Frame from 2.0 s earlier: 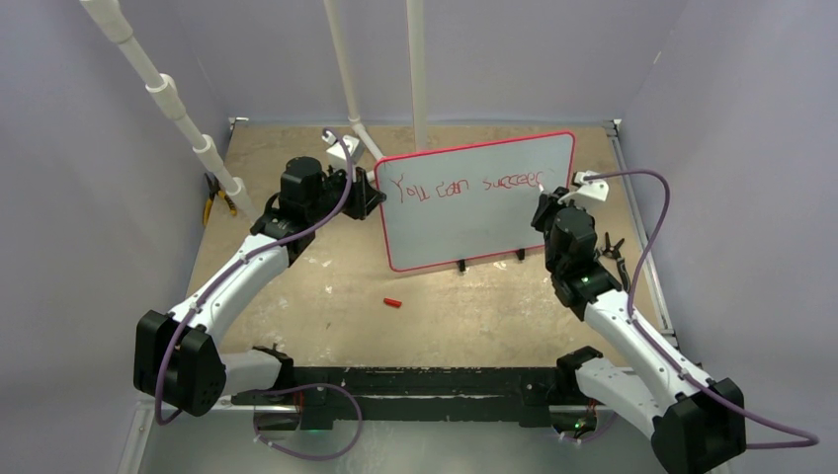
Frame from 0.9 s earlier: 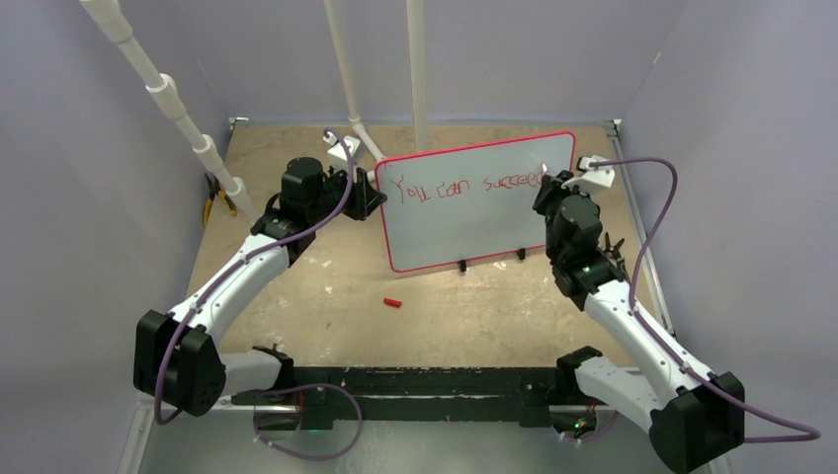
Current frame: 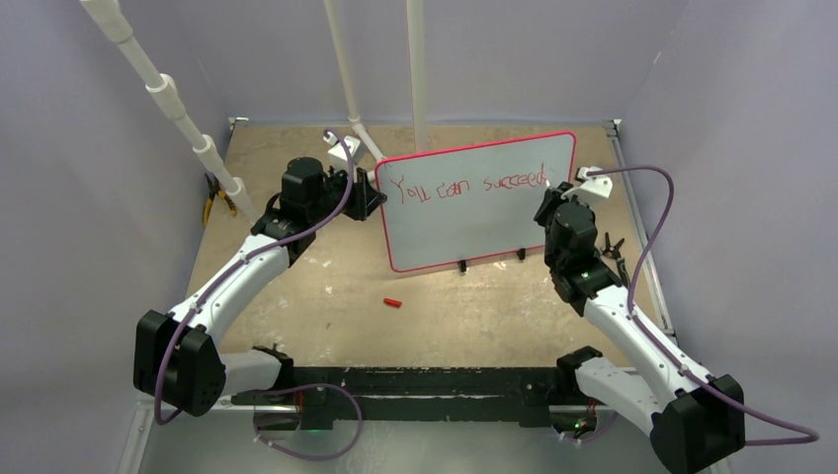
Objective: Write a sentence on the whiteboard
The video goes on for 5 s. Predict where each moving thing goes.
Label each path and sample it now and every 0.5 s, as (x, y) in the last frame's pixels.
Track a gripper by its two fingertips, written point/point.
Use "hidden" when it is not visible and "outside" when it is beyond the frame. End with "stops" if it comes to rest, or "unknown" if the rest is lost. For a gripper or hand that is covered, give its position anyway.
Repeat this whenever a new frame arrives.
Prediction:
white marker pen: (549, 191) (553, 191) (526, 195) (472, 224) (429, 243) (414, 237) (410, 229) stops
robot's right gripper: (551, 189)/(553, 190) (555, 189)/(557, 190) (529, 196)/(530, 196) (450, 245)/(451, 245) (426, 244)/(427, 243) (415, 233)/(416, 233) stops

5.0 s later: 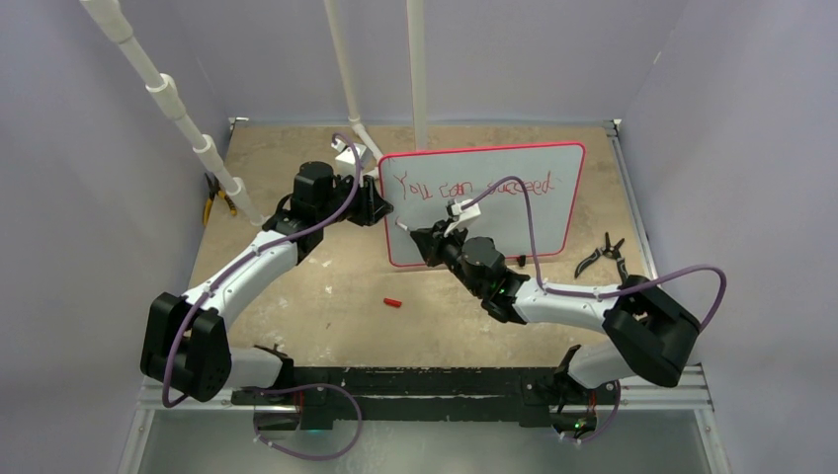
white marker pen: (410, 232) (416, 221) (419, 229) (419, 234) (424, 231) (425, 227) (423, 228) (426, 231) stops
robot's right gripper: (414, 229)/(416, 229) (420, 220)/(421, 219) (422, 226)/(423, 226) (422, 231)/(424, 231) (431, 226)/(432, 225) (431, 226)/(432, 226) (424, 225)/(426, 224) (429, 232)/(430, 231) (432, 227)/(433, 227) stops

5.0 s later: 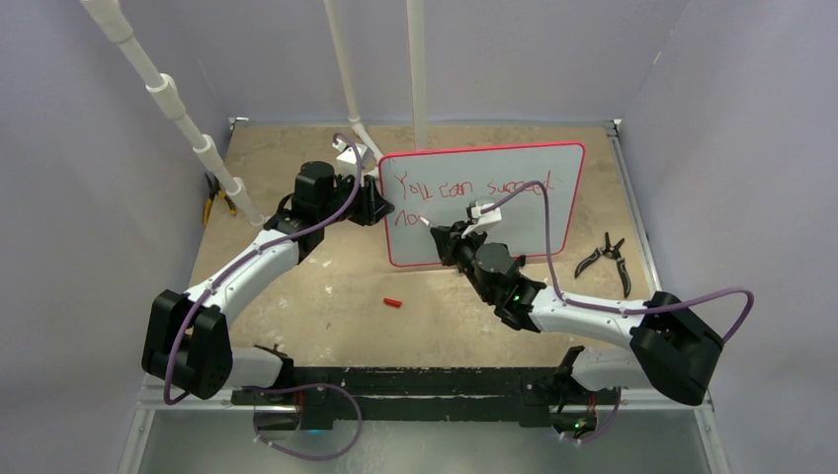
white marker pen: (431, 228) (435, 233) (440, 227) (442, 228) (446, 230) (447, 226) (453, 227) (453, 235) (452, 233) (453, 229) (440, 240)
robot's right gripper: (435, 226)/(436, 226) (438, 231)/(440, 231) (443, 225)/(444, 225) (445, 226)/(447, 225) (449, 232)/(451, 232) (449, 223)/(451, 223) (457, 226)/(459, 226) (456, 235)/(457, 234) (455, 232)/(456, 232) (456, 229)/(458, 228) (442, 236)/(444, 236)

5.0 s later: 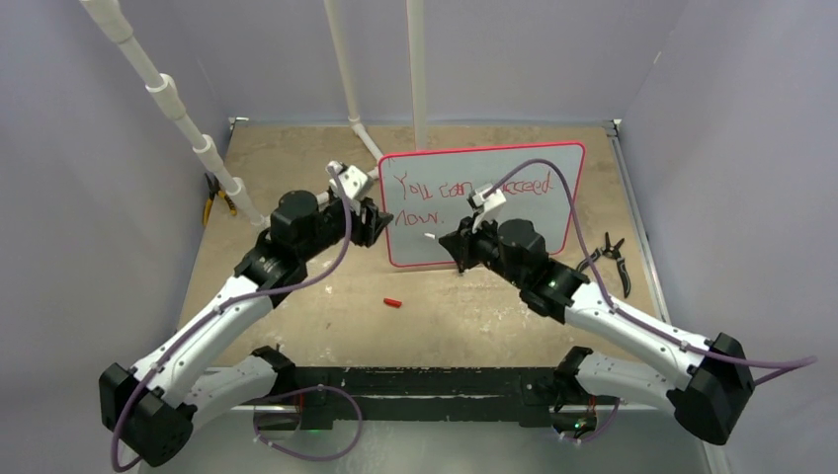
white marker pen: (440, 240) (426, 266) (424, 277) (424, 276) (432, 268) (440, 259) (453, 252) (471, 249) stops
robot's left gripper: (374, 200)/(391, 214) (414, 267)/(422, 288) (418, 279)/(422, 289) (426, 283)/(427, 286) (429, 289)/(431, 291) (427, 282)/(433, 289) (396, 294)/(412, 304) (393, 291)/(408, 303) (384, 300)/(402, 302) (385, 306)/(402, 304) (397, 296)/(411, 296)
robot's right gripper: (442, 236)/(444, 236) (426, 264)/(427, 263) (424, 275)/(424, 275) (420, 277)/(428, 264) (426, 263)/(430, 259) (429, 254)/(429, 254) (463, 228)/(464, 227) (476, 232)/(477, 231) stops

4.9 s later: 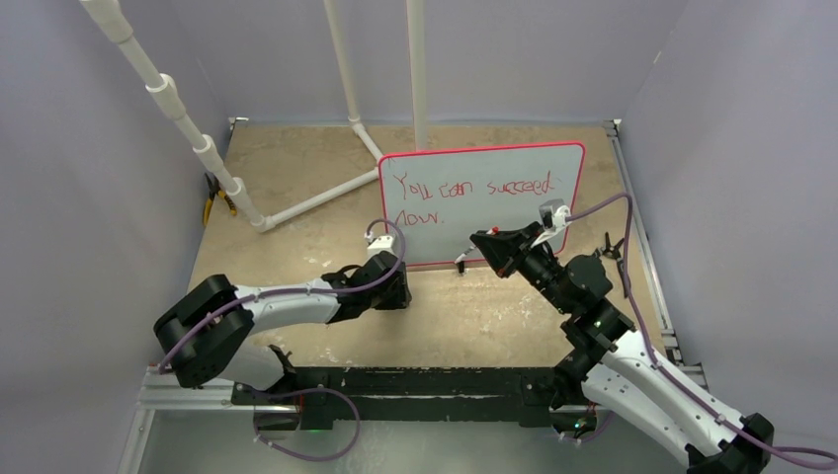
white marker pen: (475, 247) (473, 247) (473, 247) (477, 243) (463, 253) (448, 256) (442, 260) stops
red marker cap: hidden hidden hidden hidden (409, 300) (417, 301) (420, 298) (421, 296) (422, 293) (425, 289) (428, 288)
robot's left gripper: (395, 297)/(409, 297) (404, 295)/(417, 299) (407, 298)/(410, 300) (400, 302)/(403, 304) (405, 300)/(408, 303) (414, 303)/(417, 306) (417, 299)/(420, 302) (419, 298)/(421, 300) (419, 294)/(422, 297) (423, 287)/(426, 290) (422, 280)/(430, 287)
robot's right gripper: (474, 233)/(474, 232) (472, 233)/(473, 233) (473, 233)/(474, 232) (478, 230)/(479, 230) (460, 239)/(461, 239) (444, 242)/(444, 242) (438, 246)/(438, 246) (435, 250)/(435, 250) stops

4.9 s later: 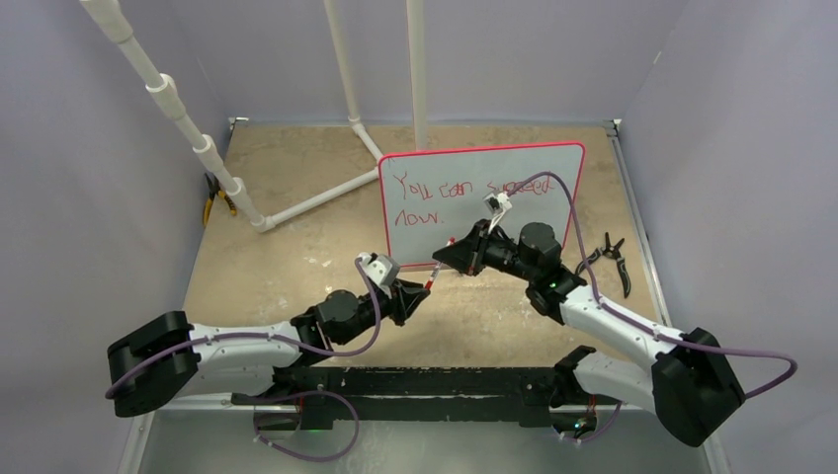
white marker pen: (439, 263) (441, 270) (441, 270) (441, 271) (443, 273) (445, 279) (442, 283) (439, 284) (440, 280) (449, 281) (469, 305)
red marker cap: (428, 287) (429, 293) (429, 295) (432, 295) (433, 296) (432, 301) (429, 304) (427, 304) (426, 299) (433, 300) (458, 323)
robot's left gripper: (424, 283)/(429, 288) (415, 282)/(431, 299) (425, 292)/(438, 305) (437, 296)/(439, 299) (437, 295)/(439, 298) (438, 304)/(439, 307) (434, 308)/(435, 311) (432, 308)/(433, 311) (430, 307)/(431, 310) (407, 262)/(422, 275) (331, 205)/(360, 208)
robot's right gripper: (434, 254)/(434, 253) (436, 259)/(436, 259) (436, 259)/(436, 259) (435, 261)/(436, 261) (436, 263)/(437, 262) (439, 273)/(439, 273) (438, 278)/(438, 278) (434, 281)/(434, 280) (430, 279)/(430, 279) (448, 271)/(448, 271) (473, 288)/(473, 288)

